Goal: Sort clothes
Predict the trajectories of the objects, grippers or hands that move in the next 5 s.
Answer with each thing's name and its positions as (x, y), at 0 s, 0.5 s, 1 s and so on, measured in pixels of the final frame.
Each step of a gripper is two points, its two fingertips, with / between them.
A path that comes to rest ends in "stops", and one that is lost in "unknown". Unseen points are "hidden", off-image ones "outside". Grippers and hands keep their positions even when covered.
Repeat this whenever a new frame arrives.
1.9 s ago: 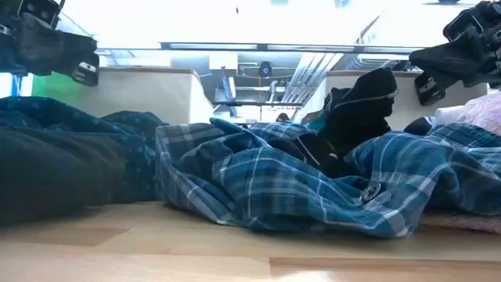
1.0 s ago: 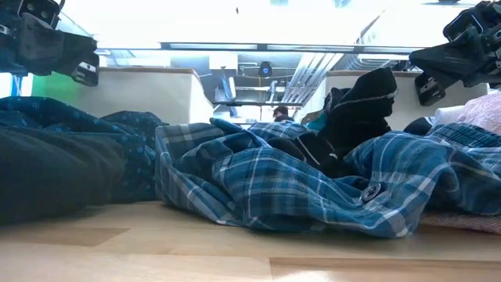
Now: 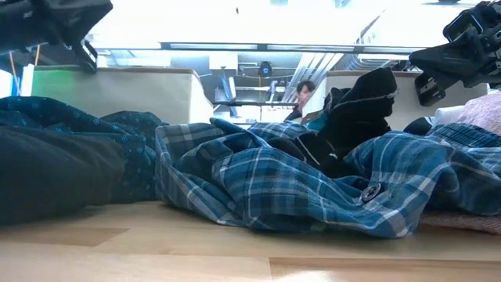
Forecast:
robot's left gripper: (111, 3)/(110, 2) (94, 35)/(92, 34) (65, 129)/(65, 127) (35, 168)/(33, 166) outside outside (158, 81)/(158, 81) (145, 110)/(150, 109) (170, 15)/outside outside (345, 66)/(341, 58)

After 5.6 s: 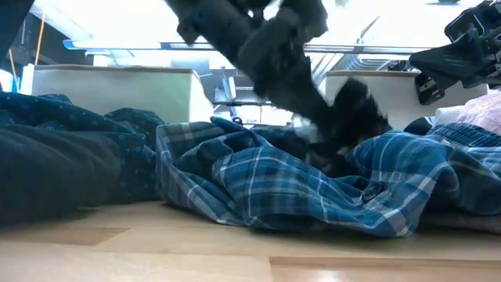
teal sock: hidden hidden (341, 125) (341, 125) (341, 125) (341, 125) (341, 125) (341, 125) (342, 80) (343, 35) hidden
robot's left gripper: (337, 123)/(337, 123) outside (164, 46)/(164, 46) (133, 93)/(140, 94) (164, 42)/(170, 33) outside outside (206, 3)/outside stops
robot's right gripper: (410, 63)/(410, 63) (410, 63)/(410, 63) (409, 63)/(409, 63) (408, 62)/(408, 62) (406, 17)/(406, 17) outside outside (345, 76)/(343, 92) (332, 116)/(332, 117) outside (360, 25)/(360, 25)

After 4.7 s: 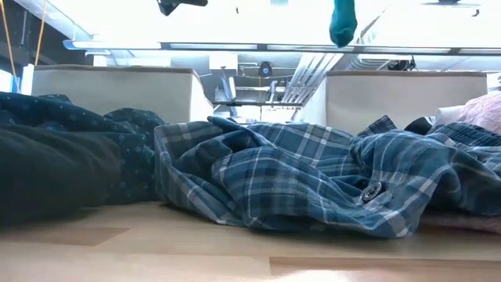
navy patterned garment: (83, 146) (83, 146) (83, 146) (83, 146) (83, 146) (83, 146) (86, 141) (104, 112) (122, 84) (197, 23) (171, 33)
robot's left gripper: (206, 3)/outside (206, 4)/outside (205, 4)/outside outside outside (48, 88)/(39, 79) (12, 179)/(21, 178) (45, 179)/(45, 179) outside outside outside
robot's right gripper: outside (374, 66)/(376, 66) (365, 63)/(371, 66) outside/(390, 3) outside outside outside/(372, 6) outside/(366, 9) outside stops

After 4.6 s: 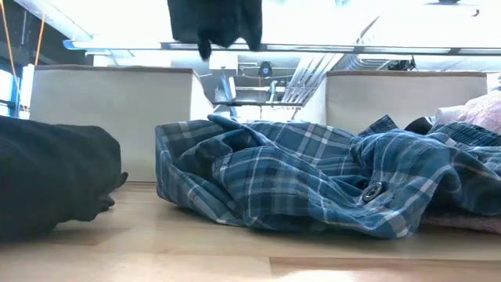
navy patterned garment: (215, 9) (159, 39) (149, 84) hidden hidden hidden hidden hidden hidden hidden hidden
white sock with black stripes: (424, 132) (424, 132) (424, 132) (424, 132) (424, 132) (424, 132) (424, 132) (424, 132) (424, 132) (425, 134) (410, 118)
robot's left gripper: outside outside (168, 20)/(168, 20) (139, 99)/(141, 99) (145, 71)/(155, 65) (138, 125)/(145, 124) (144, 84)/(151, 81) outside outside outside outside
robot's right gripper: outside outside outside outside outside outside/(337, 5) outside/(336, 5) outside outside/(401, 7) (415, 123)/(413, 125) (411, 124)/(411, 124)

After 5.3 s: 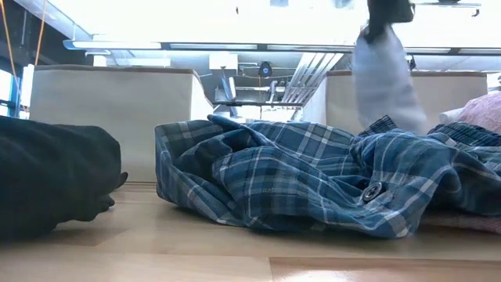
white sock with black stripes: (387, 89) (337, 33) hidden hidden hidden hidden hidden hidden hidden hidden hidden
plain white sock: (457, 122) (457, 122) (457, 122) (457, 122) (457, 122) hidden hidden (445, 113) (398, 70) (382, 41) (370, 24)
robot's right gripper: (371, 43)/(371, 43) (336, 10)/(336, 10) (351, 80)/(359, 79) (357, 6)/(360, 18) outside/(437, 8) (464, 99)/(470, 104) (461, 148)/(465, 148) (442, 101)/(442, 101) (389, 26)/(389, 26) outside outside

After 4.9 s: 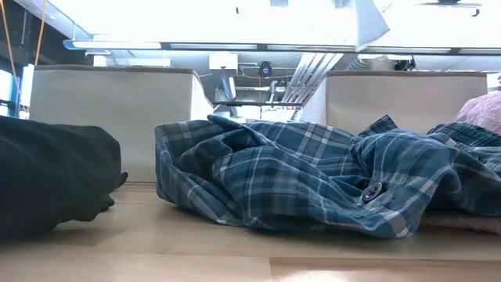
plain white sock: (369, 17) (371, 50) (373, 69) hidden hidden hidden hidden hidden hidden hidden hidden
robot's right gripper: outside outside (388, 68)/(388, 68) (382, 109)/(382, 109) (378, 112)/(389, 112) (359, 78)/(371, 81) outside/(348, 9) outside outside outside outside

